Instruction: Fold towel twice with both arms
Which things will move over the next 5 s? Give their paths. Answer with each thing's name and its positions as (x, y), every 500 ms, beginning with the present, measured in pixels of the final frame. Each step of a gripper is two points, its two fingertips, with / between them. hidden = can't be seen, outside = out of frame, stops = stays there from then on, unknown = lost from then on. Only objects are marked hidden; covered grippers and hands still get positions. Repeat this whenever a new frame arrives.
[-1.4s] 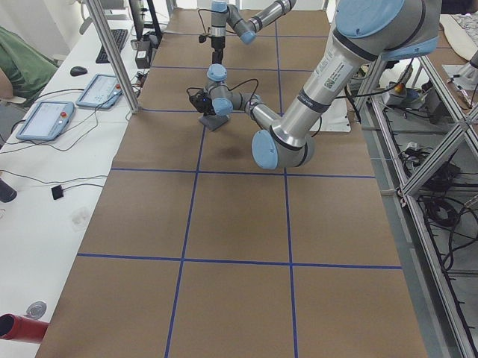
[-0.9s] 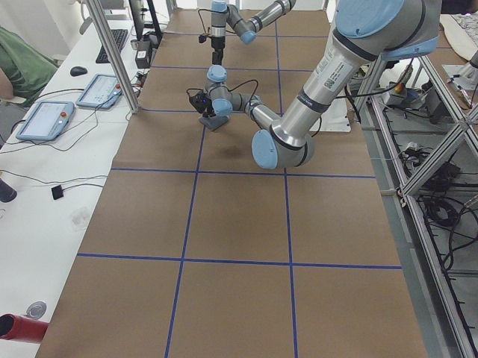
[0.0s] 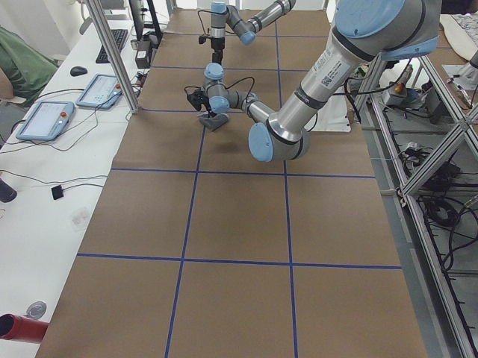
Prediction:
robot's left gripper: (209, 117)/(198, 105) (206, 121)/(196, 109) (200, 118)/(190, 106) (188, 115)/(178, 102) (173, 127)/(167, 112) (166, 156)/(168, 140) (160, 177)/(168, 160) (171, 215)/(182, 196) (186, 235)/(195, 214) (196, 248)/(204, 224) (202, 258)/(209, 232)
robot's right gripper: (216, 72)/(220, 68) (216, 72)/(220, 68) (215, 72)/(219, 67) (212, 67)/(215, 63) (206, 57)/(208, 51) (203, 38)/(203, 31) (203, 25)/(202, 19) (209, 24)/(207, 16) (215, 22)/(215, 15) (225, 13)/(227, 9) (229, 9)/(231, 4)

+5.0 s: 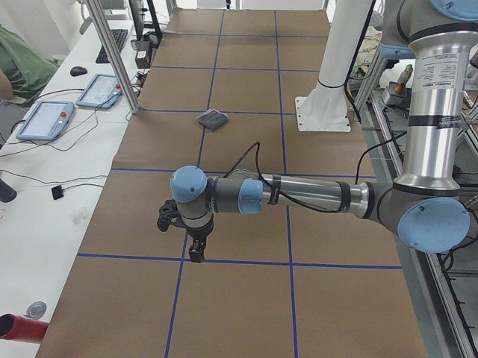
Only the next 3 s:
robot's left gripper: (201, 257)/(209, 231) (208, 263)/(214, 236) (209, 264)/(215, 237) (207, 262)/(214, 236) stops

